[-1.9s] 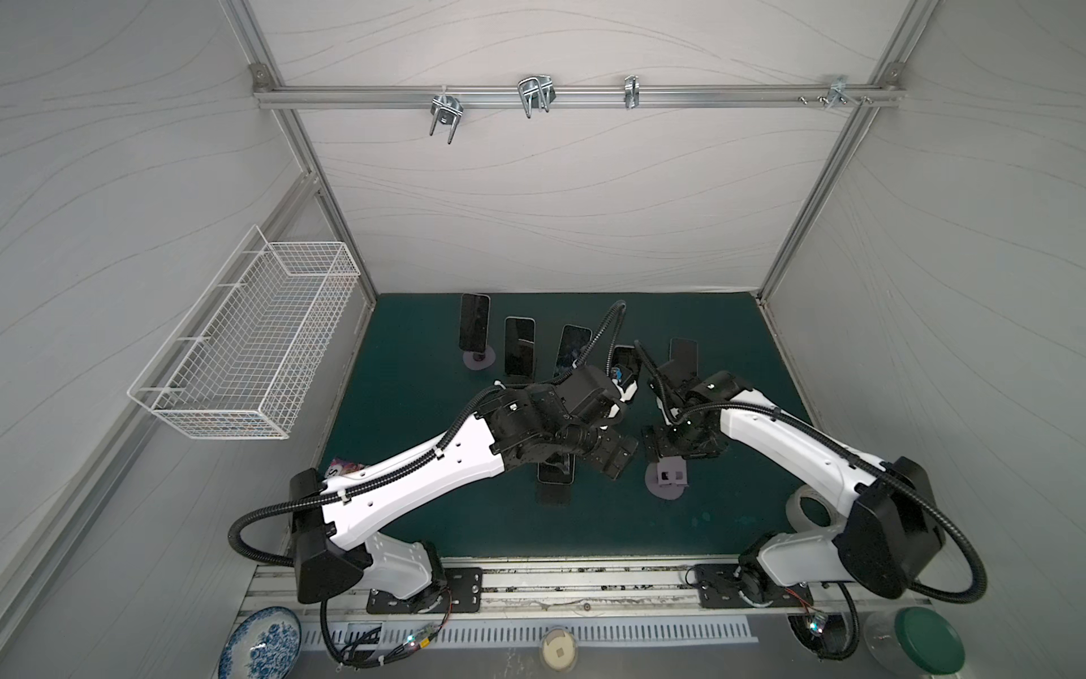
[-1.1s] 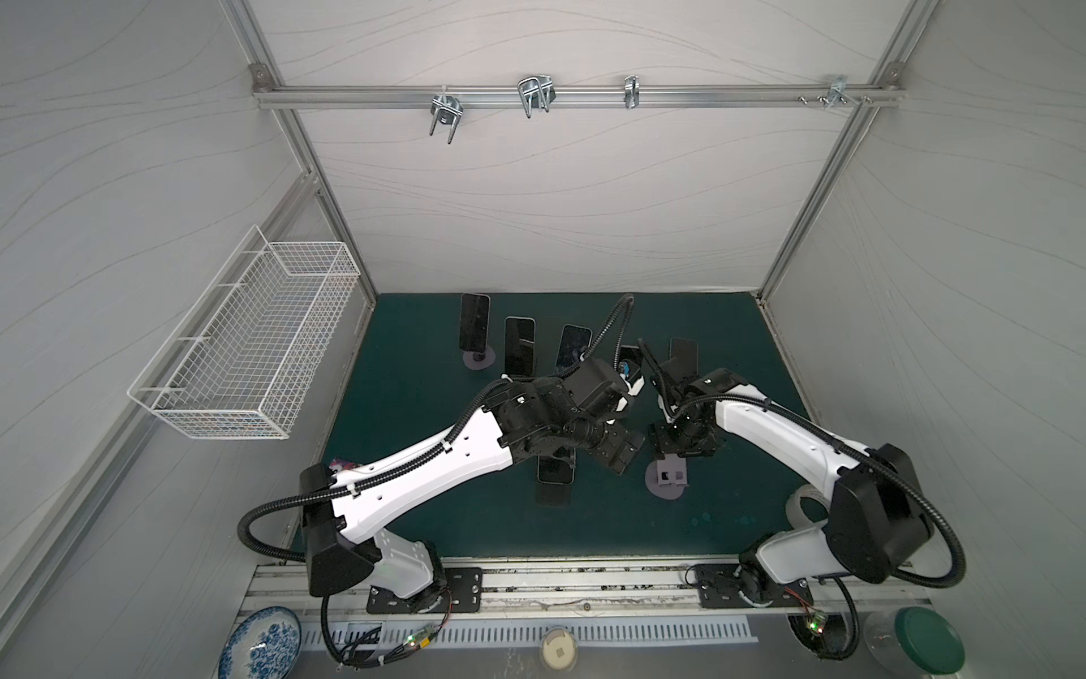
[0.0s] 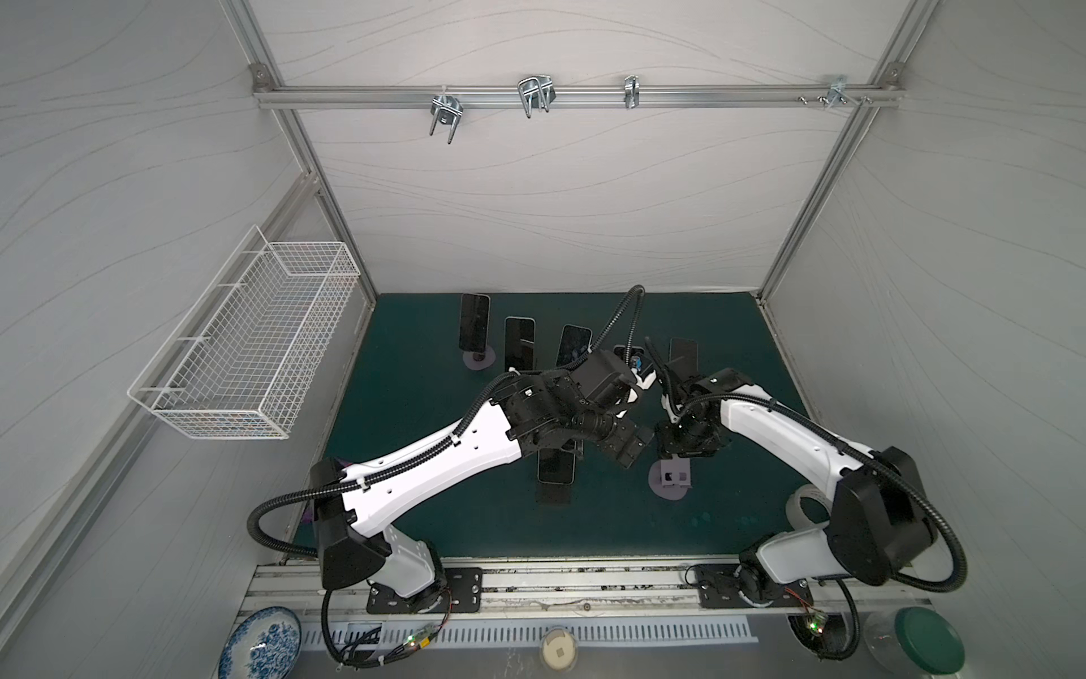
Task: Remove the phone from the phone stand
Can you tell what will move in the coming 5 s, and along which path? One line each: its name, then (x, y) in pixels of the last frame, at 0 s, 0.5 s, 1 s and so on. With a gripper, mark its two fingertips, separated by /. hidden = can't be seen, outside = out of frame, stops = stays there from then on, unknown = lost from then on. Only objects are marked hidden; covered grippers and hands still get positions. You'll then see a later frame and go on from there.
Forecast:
purple phone stand: (670, 477) (684, 464) (694, 440) (710, 421) (726, 404) (731, 391) (730, 379) stops
right gripper: (662, 457)/(691, 458) (676, 443)/(705, 447) (689, 418)/(716, 424) (706, 397)/(734, 405) (725, 379)/(752, 389) (728, 364)/(755, 374) (728, 354)/(753, 362) (727, 350)/(753, 360) (719, 347)/(757, 363) (722, 337)/(761, 355) (730, 319)/(765, 337)

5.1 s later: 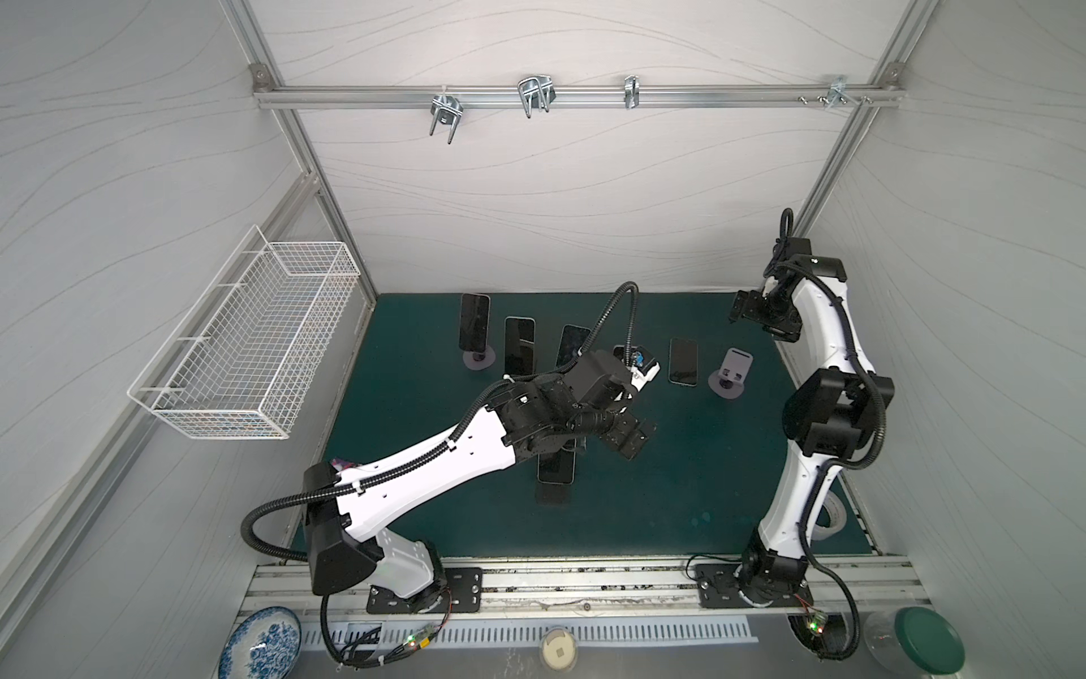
left gripper: (652, 435)/(631, 458) (648, 431)/(633, 453) (643, 418)/(630, 445) (617, 427)/(604, 455) (591, 436)/(579, 466) (565, 445)/(553, 477) (537, 469)/(522, 498) (547, 468)/(529, 499) (563, 455)/(546, 484) (578, 423)/(563, 448) (584, 401)/(569, 426)
right gripper: (731, 316)/(765, 333) (699, 311)/(731, 324) (682, 339)/(713, 353) (667, 367)/(696, 380) (652, 394)/(680, 407) (636, 421)/(663, 435) (638, 424)/(665, 438) (626, 402)/(653, 415) (619, 374)/(650, 382) (611, 367)/(643, 374) (608, 367)/(641, 373)

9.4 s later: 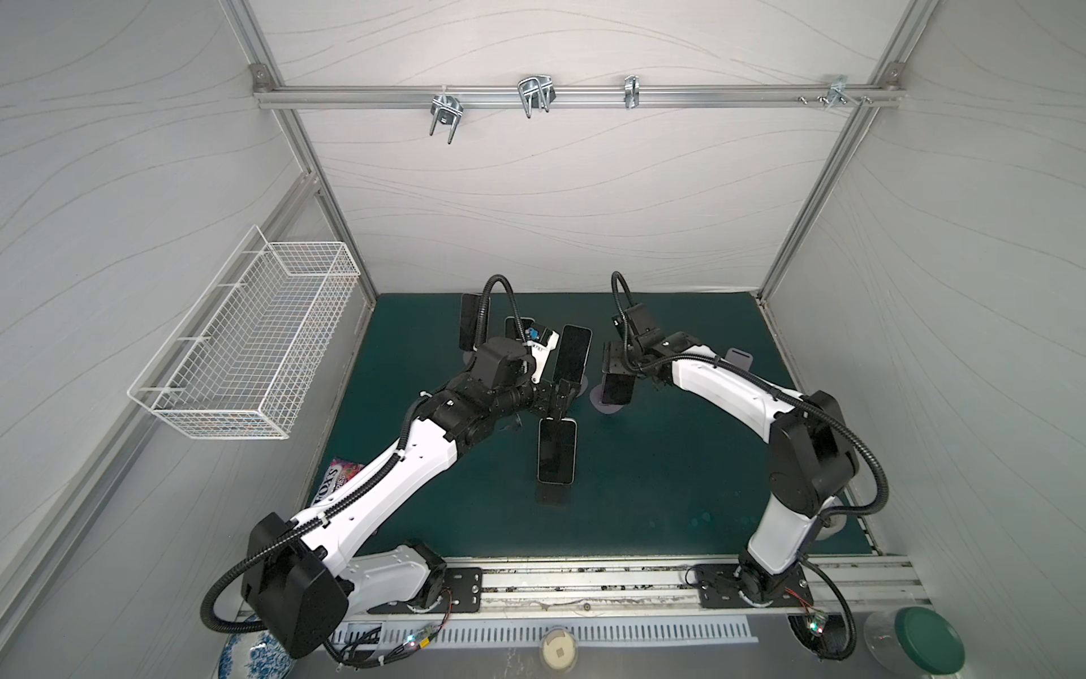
black smartphone: (619, 375) (624, 373) (629, 372) (639, 376) (659, 427) (672, 462) (674, 474) (683, 472) (684, 461) (676, 450) (670, 448)
left gripper: (579, 389)/(565, 418) (574, 387)/(560, 416) (570, 385)/(555, 415) (565, 383)/(551, 413) (574, 421)/(558, 445) (567, 441)/(545, 477) (577, 484)/(551, 518) (576, 487)/(549, 521) (573, 492)/(548, 525) (570, 494)/(545, 528) (562, 494)/(538, 530)
right gripper: (604, 368)/(635, 372) (609, 367)/(640, 370) (614, 365)/(646, 368) (623, 369)/(656, 373) (642, 421)/(677, 424) (653, 450)/(691, 453) (653, 457)/(692, 458) (664, 449)/(703, 453) (665, 432)/(704, 437) (657, 421)/(695, 425) (651, 419)/(688, 423)

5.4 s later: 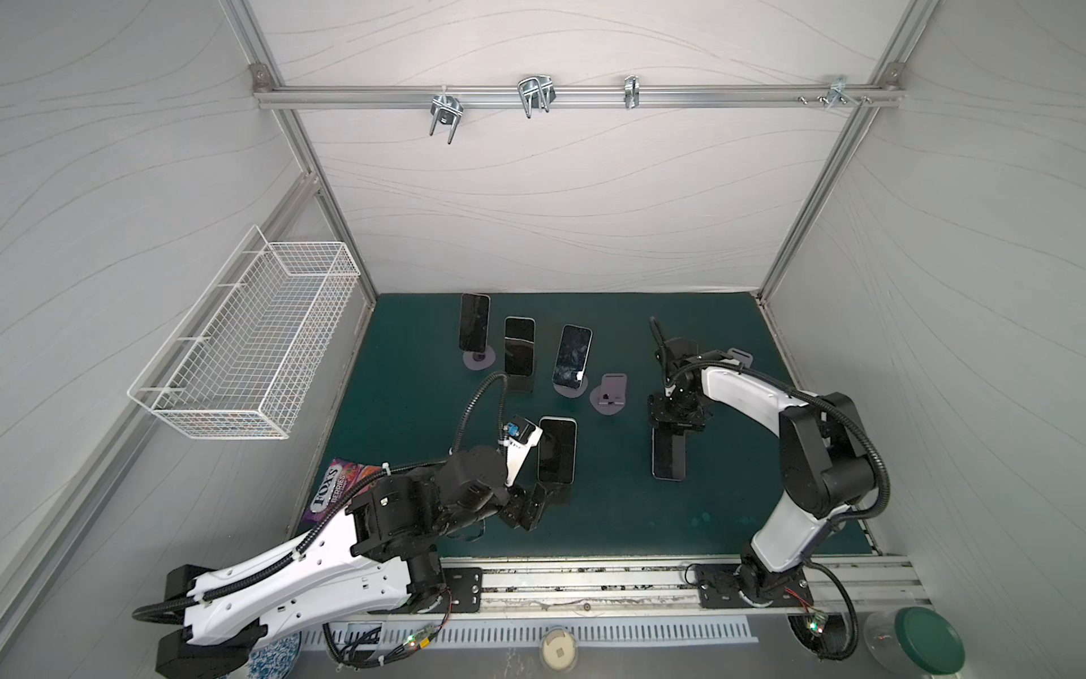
left gripper: (553, 494)/(531, 530) (543, 494)/(523, 530) (533, 492)/(513, 530) (528, 488)/(507, 530) (524, 485)/(502, 530) (521, 484)/(498, 530) (518, 484)/(496, 530) (516, 485)/(494, 530) (522, 485)/(502, 527) (536, 485)/(523, 521) (563, 475)/(554, 505)
right gripper: (650, 423)/(687, 426) (648, 430)/(684, 432) (645, 436)/(682, 437) (645, 437)/(681, 439) (644, 437)/(681, 439) (641, 436)/(683, 438) (633, 429)/(685, 433) (633, 424)/(683, 429) (642, 442)/(679, 452) (657, 474)/(675, 501) (661, 484)/(686, 516)

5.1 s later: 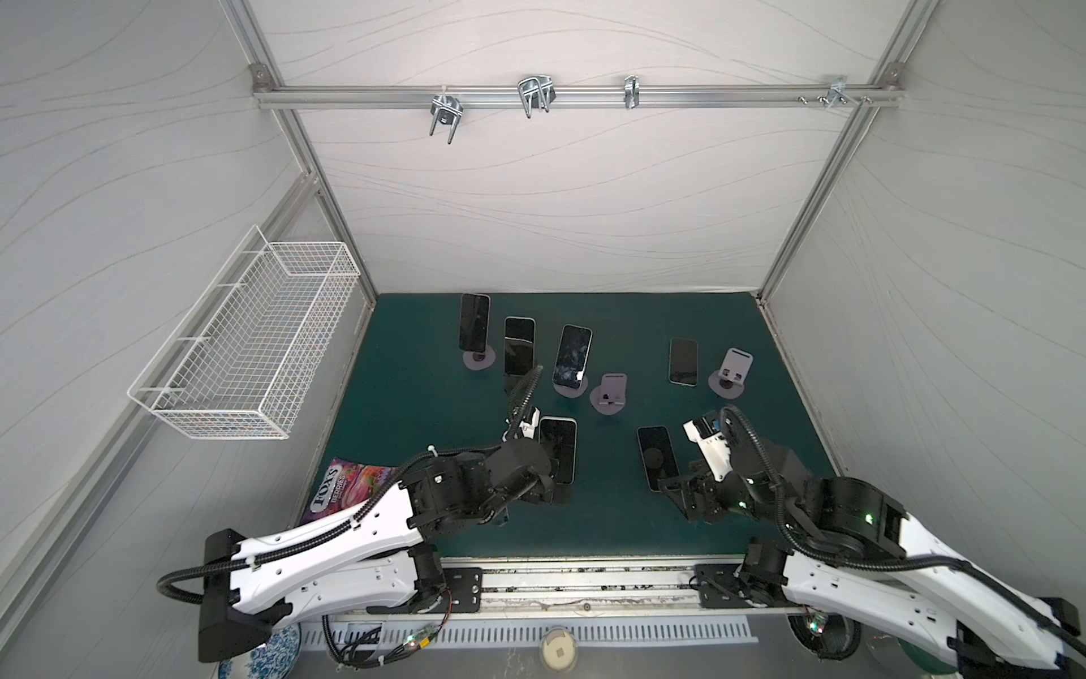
left gripper: (567, 474)/(558, 502) (571, 463)/(563, 490) (574, 457)/(566, 482) (575, 456)/(566, 480) (577, 455)/(568, 479) (575, 455)/(567, 479) (580, 457)/(572, 480) (595, 454)/(585, 476) (609, 446)/(596, 469) (613, 435)/(600, 458) (615, 432)/(602, 454)
right gripper: (662, 485)/(687, 518) (663, 482)/(688, 517) (670, 481)/(694, 517) (682, 483)/(705, 520) (672, 482)/(699, 521) (648, 481)/(675, 516) (639, 479)/(666, 514) (642, 481)/(669, 516) (648, 484)/(675, 519) stops

